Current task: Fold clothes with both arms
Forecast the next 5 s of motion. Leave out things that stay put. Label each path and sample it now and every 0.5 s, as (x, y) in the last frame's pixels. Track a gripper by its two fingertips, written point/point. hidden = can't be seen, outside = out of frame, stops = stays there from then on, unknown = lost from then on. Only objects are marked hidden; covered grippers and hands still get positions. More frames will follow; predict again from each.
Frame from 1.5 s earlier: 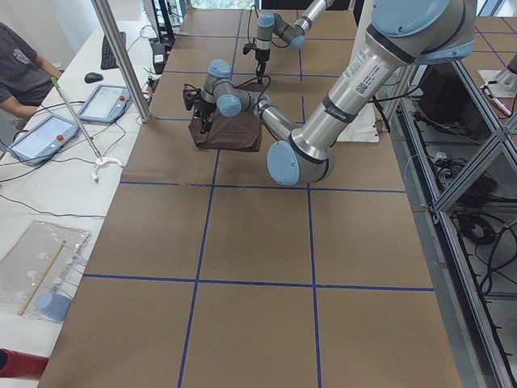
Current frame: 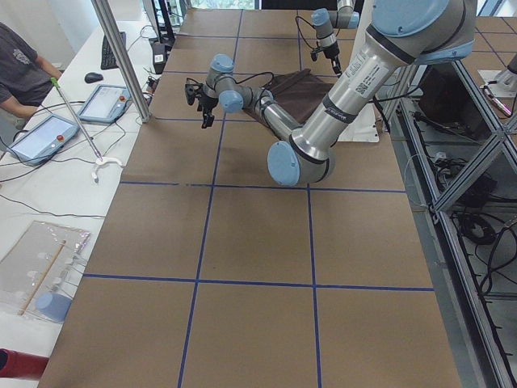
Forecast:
dark brown garment: (291, 99) (291, 100) (290, 101) (290, 101) (290, 101) (288, 101) (286, 101) (270, 109) (255, 116) (246, 118) (241, 119)
robot's left gripper: (204, 128)/(200, 112) (231, 129)/(226, 112) (274, 132)/(266, 119) (286, 133)/(279, 123) (284, 134)/(278, 125) (281, 132)/(279, 129) (273, 127)/(273, 127) (248, 125)/(248, 125) (216, 131)/(216, 131) (195, 129)/(195, 128) (188, 134)/(186, 122)
robot's right gripper: (341, 80)/(341, 78) (309, 75)/(312, 71) (277, 63)/(283, 62) (270, 61)/(277, 60) (269, 61)/(275, 60) (268, 61)/(275, 60) (267, 61)/(274, 60) (267, 62)/(274, 60) (266, 62)/(274, 61) (266, 64)/(273, 62) (263, 66)/(270, 64)

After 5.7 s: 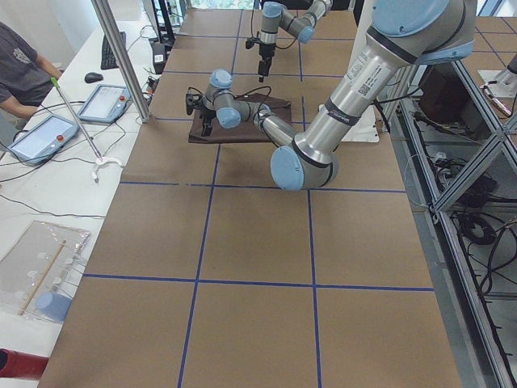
robot's left gripper: (203, 136)/(202, 120) (210, 133)/(210, 117) (211, 133)/(211, 116) (211, 133)/(211, 116) (211, 132)/(211, 115) (211, 131)/(211, 114) stops
robot's right gripper: (261, 83)/(266, 77) (274, 104)/(275, 93) (285, 109)/(285, 96) (286, 109)/(286, 96) (287, 109)/(287, 96) (287, 109)/(287, 95) (286, 107)/(285, 94) (285, 103)/(284, 89) (285, 101)/(285, 88) (283, 98)/(283, 84) (276, 91)/(276, 79)

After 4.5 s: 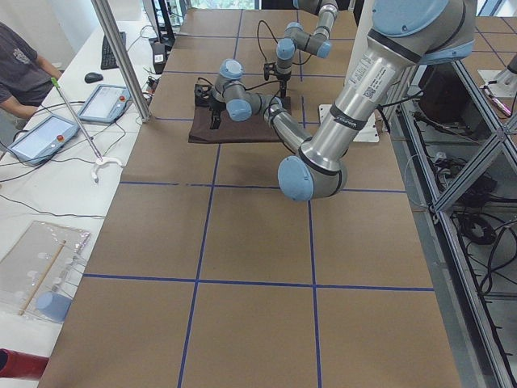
robot's left gripper: (212, 129)/(211, 112) (212, 128)/(212, 111) (240, 129)/(234, 113) (279, 136)/(270, 123) (296, 139)/(286, 128) (296, 141)/(286, 131) (295, 142)/(287, 134) (293, 140)/(289, 137) (292, 136)/(291, 136) (293, 131)/(293, 130) (293, 130)/(293, 130)
robot's right gripper: (283, 98)/(283, 84) (276, 91)/(276, 79) (273, 88)/(272, 78) (273, 84)/(272, 75) (272, 82)/(272, 74) (272, 82)/(271, 74) (272, 82)/(271, 73) (272, 81)/(271, 73) (272, 82)/(272, 73) (274, 91)/(281, 84) (278, 101)/(288, 95)

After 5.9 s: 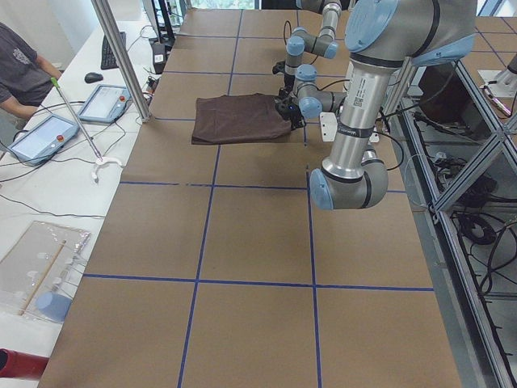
dark brown garment: (243, 119) (243, 119) (243, 119) (243, 119) (244, 119) (244, 118) (248, 119) (253, 119) (258, 120) (256, 121) (252, 122)
robot's left gripper: (293, 130)/(293, 129) (293, 130)/(293, 129) (293, 129)/(293, 129) (293, 129)/(293, 129) (293, 128)/(293, 128) (293, 128)/(293, 128) (293, 128)/(292, 127) (294, 126)/(294, 125) (308, 120)/(308, 120) (310, 115)/(310, 115) (286, 113)/(285, 112)
robot's right gripper: (284, 105)/(295, 97) (284, 106)/(295, 98) (285, 106)/(296, 98) (286, 106)/(295, 100) (286, 106)/(294, 100) (286, 105)/(292, 101) (288, 103)/(288, 103) (288, 100)/(288, 100) (296, 97)/(296, 97) (298, 94)/(298, 94) (271, 87)/(272, 87)

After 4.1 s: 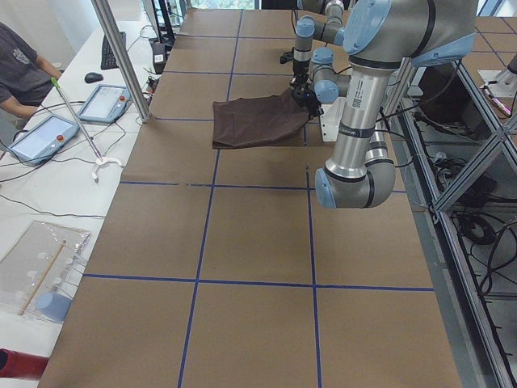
dark brown garment: (259, 120) (256, 121) (252, 122) (249, 122) (246, 122) stops
robot's left gripper: (311, 119)/(310, 119) (307, 115)/(307, 114) (281, 113)/(281, 112) (255, 119)/(255, 119) (239, 127)/(239, 126) (232, 130)/(232, 130) (230, 130)/(230, 129) (222, 134)/(218, 127) (217, 138)/(211, 123) (215, 138)/(211, 121) (187, 162)/(192, 144)
robot's right gripper: (298, 97)/(298, 97) (294, 93)/(295, 93) (267, 87)/(267, 87) (242, 95)/(243, 95) (233, 98)/(233, 98) (232, 99)/(232, 99) (231, 99)/(232, 99) (220, 98)/(227, 95) (212, 94)/(225, 89) (219, 92)/(228, 84) (219, 48)/(222, 39)

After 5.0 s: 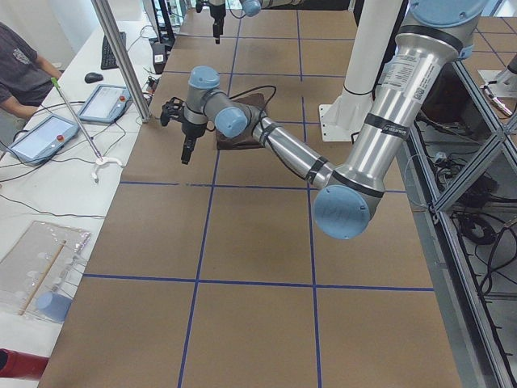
robot's left gripper: (184, 164)/(190, 147) (154, 213)/(172, 194) (171, 242)/(191, 221) (204, 276)/(218, 250) (222, 280)/(233, 253) (220, 289)/(235, 262) (220, 288)/(235, 262) (222, 289)/(235, 262) (226, 285)/(232, 256) stops
robot's right gripper: (219, 45)/(222, 36) (232, 15)/(232, 7) (246, 9)/(245, 2) (256, 11)/(256, 5) (263, 8)/(264, 3) (265, 4)/outside stops

